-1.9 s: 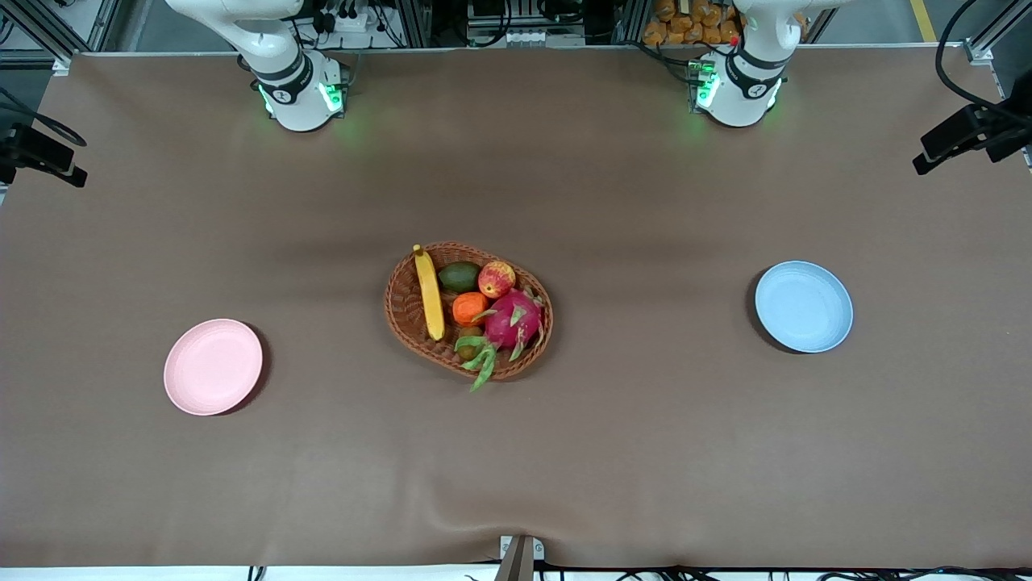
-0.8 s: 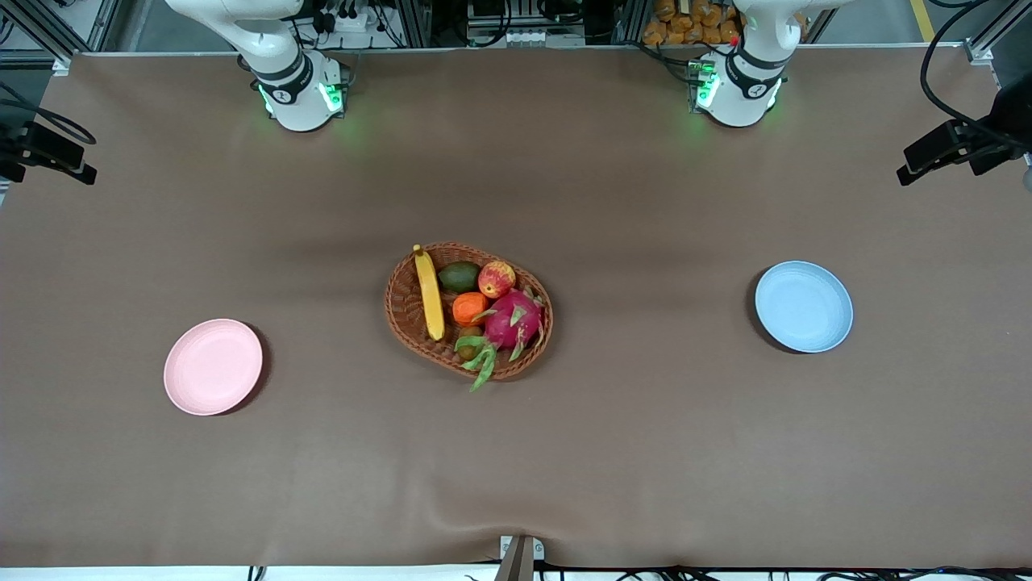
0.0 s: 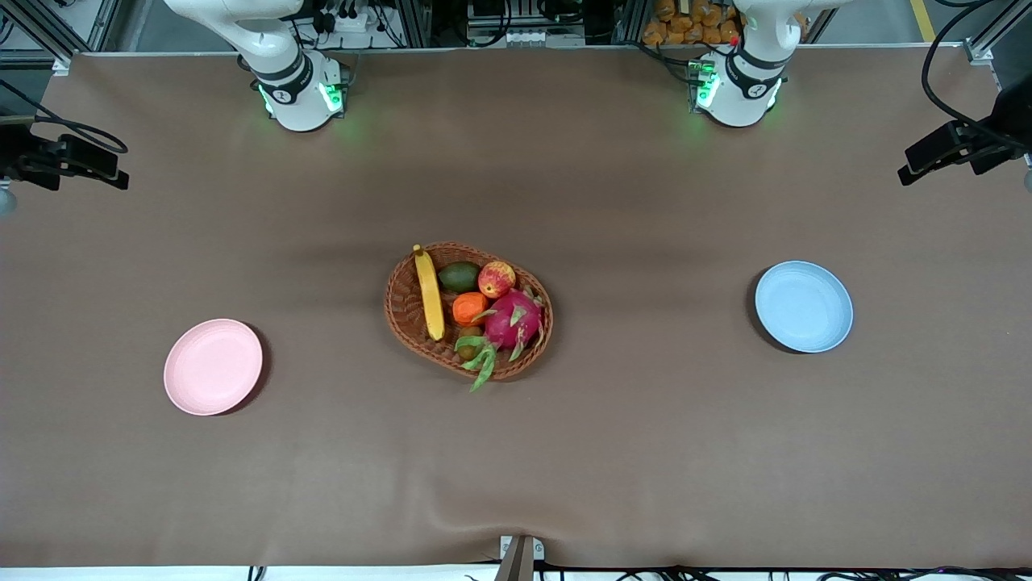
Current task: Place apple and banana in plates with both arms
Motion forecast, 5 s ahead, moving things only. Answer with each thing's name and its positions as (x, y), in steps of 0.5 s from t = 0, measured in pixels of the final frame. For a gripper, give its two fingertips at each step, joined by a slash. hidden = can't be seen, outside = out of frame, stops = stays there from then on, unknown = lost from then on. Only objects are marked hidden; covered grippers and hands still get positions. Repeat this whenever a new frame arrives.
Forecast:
robot's left gripper: (904, 179)/(970, 168) (903, 180)/(969, 168) (897, 180)/(964, 169) (872, 182)/(937, 170) (852, 183)/(917, 172) (837, 183)/(902, 172) (826, 183)/(892, 174) (813, 182)/(878, 174) (805, 184)/(871, 176) (766, 181)/(832, 176) (684, 197)/(744, 185)
robot's right gripper: (61, 183)/(125, 183) (73, 188)/(136, 186) (76, 189)/(139, 186) (73, 188)/(136, 186) (59, 189)/(121, 187) (44, 197)/(107, 196) (22, 196)/(86, 197) stops

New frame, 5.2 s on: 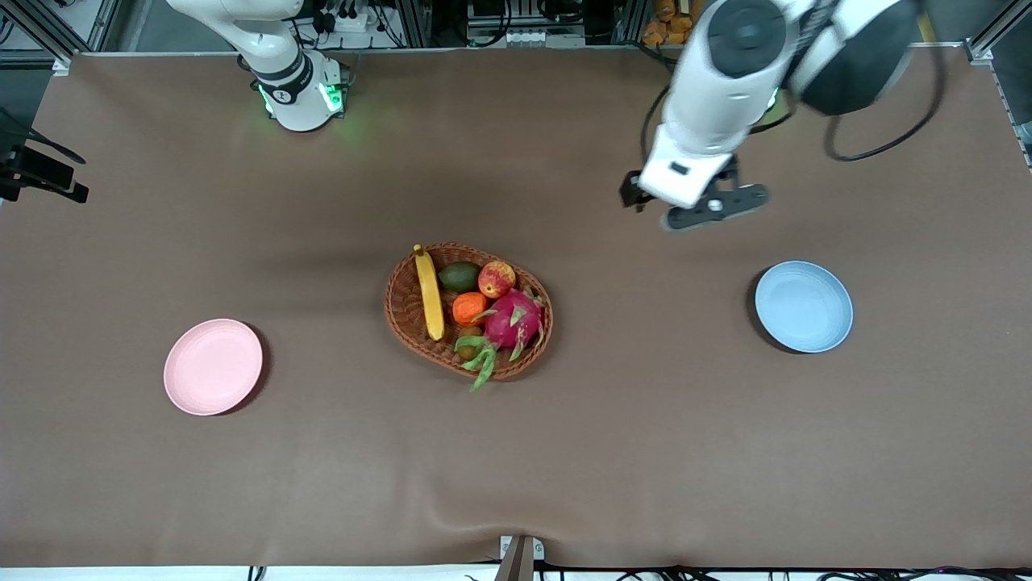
robot's left gripper: (639, 207)/(695, 191) (567, 236)/(613, 215) (513, 260)/(549, 233) (488, 271)/(521, 244) (481, 279)/(512, 251) (481, 287)/(511, 259) (481, 286)/(511, 258) (482, 285)/(508, 260) stops

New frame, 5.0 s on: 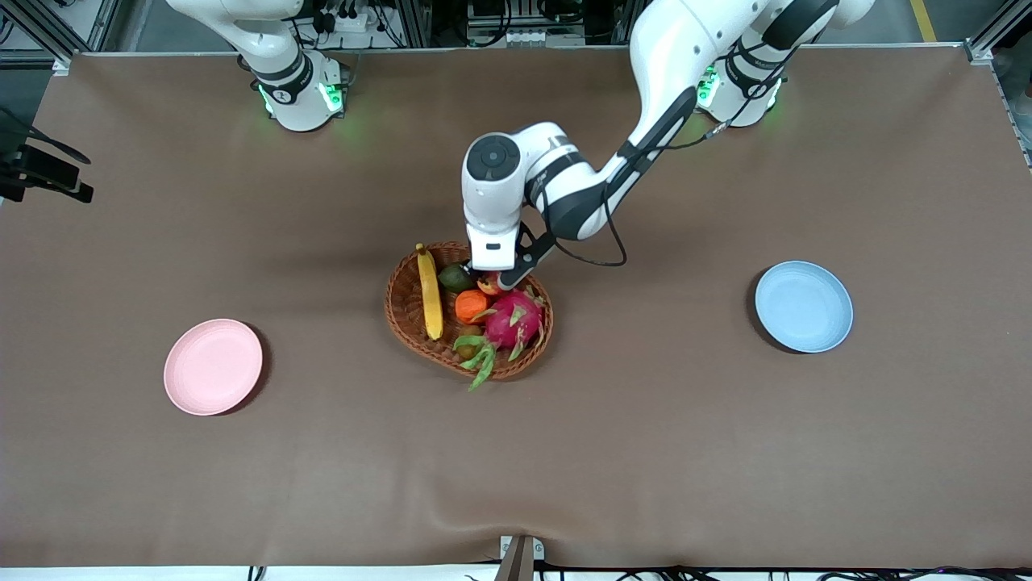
red-yellow apple: (492, 276) (531, 257) (670, 270) (788, 286) (812, 304) (798, 324) stops
robot's left gripper: (480, 278)/(501, 259) (512, 257)/(534, 233) (667, 269)/(693, 241) (788, 293)/(814, 269) (807, 312)/(828, 290) (792, 329)/(810, 308) (792, 335)/(809, 313) (811, 319)/(840, 286) (845, 287)/(882, 252) (890, 279)/(934, 249) (902, 273)/(949, 245)
robot's right gripper: (25, 195)/(88, 196) (63, 198)/(127, 194) (98, 197)/(160, 190) (148, 207)/(208, 198) (208, 216)/(268, 210) (258, 228)/(315, 217) (334, 253)/(383, 239) (358, 250)/(404, 236) (382, 255)/(426, 244) (391, 258)/(435, 252) (396, 250)/(435, 248)

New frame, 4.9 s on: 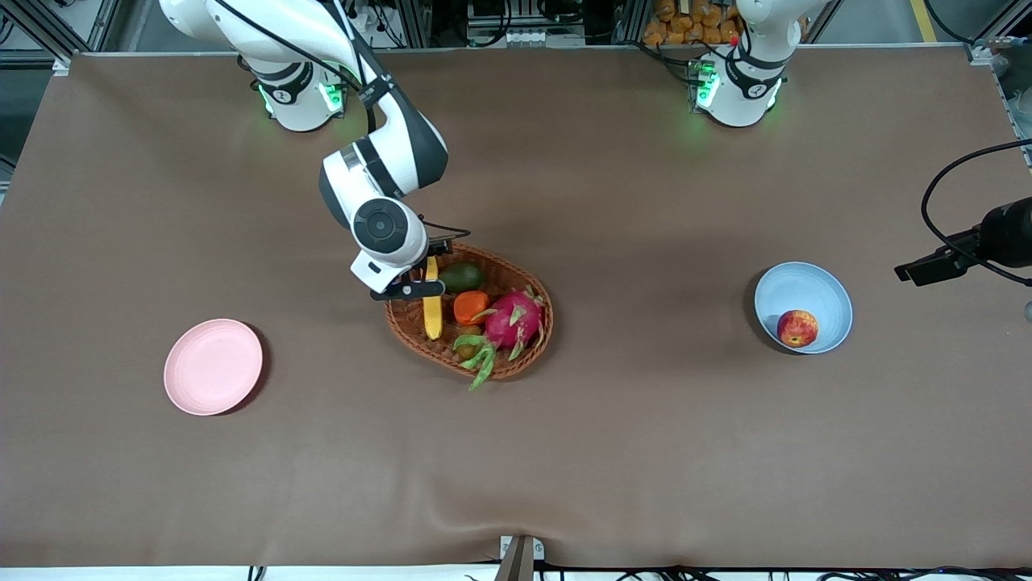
yellow banana: (431, 292) (431, 292) (431, 292) (425, 294) (420, 295) (412, 298) (351, 316) (262, 345) (209, 358) (220, 359) (232, 355)
robot's left gripper: (902, 273)/(948, 244) (915, 270)/(964, 244) (940, 259)/(992, 232) (957, 236)/(1015, 211) (936, 224)/(999, 205) (959, 224)/(1021, 203) (975, 223)/outside (991, 203)/outside (955, 185)/(1023, 166) (957, 189)/(1024, 170) (956, 194)/(1028, 175)
robot's right gripper: (394, 253)/(436, 250) (400, 248)/(429, 246) (403, 250)/(430, 248) (407, 250)/(430, 248) (416, 249)/(423, 249) (400, 247)/(408, 247) (347, 262)/(356, 263) (249, 287)/(257, 289) (188, 305)/(195, 306) (191, 307)/(204, 308) (169, 314)/(211, 314)

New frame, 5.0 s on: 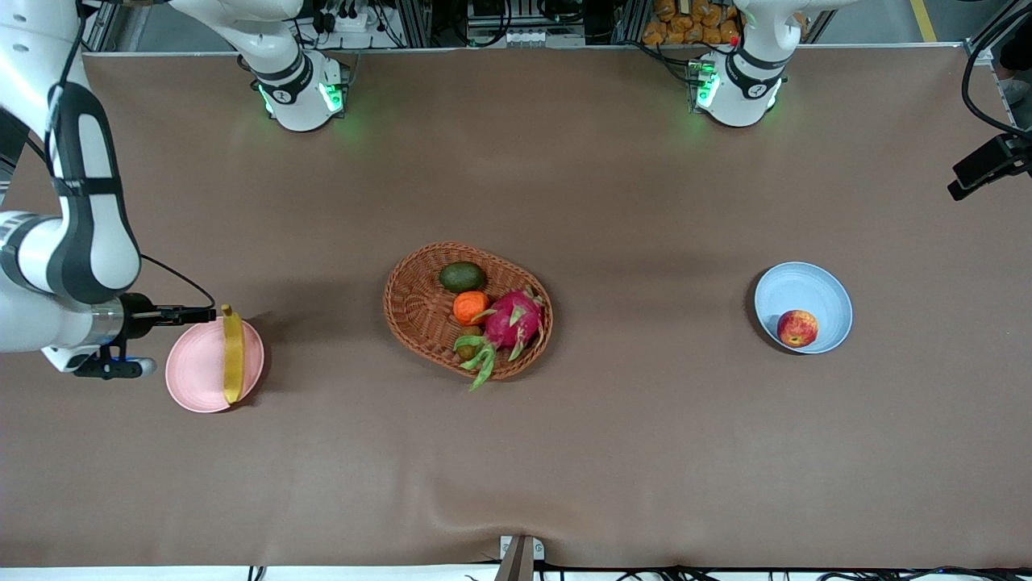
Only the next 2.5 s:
robot's right gripper: (169, 315)/(210, 315) (134, 308)/(189, 300) (91, 266)/(150, 259) (30, 218)/(95, 214) (22, 193)/(87, 195) (38, 219)/(103, 220)

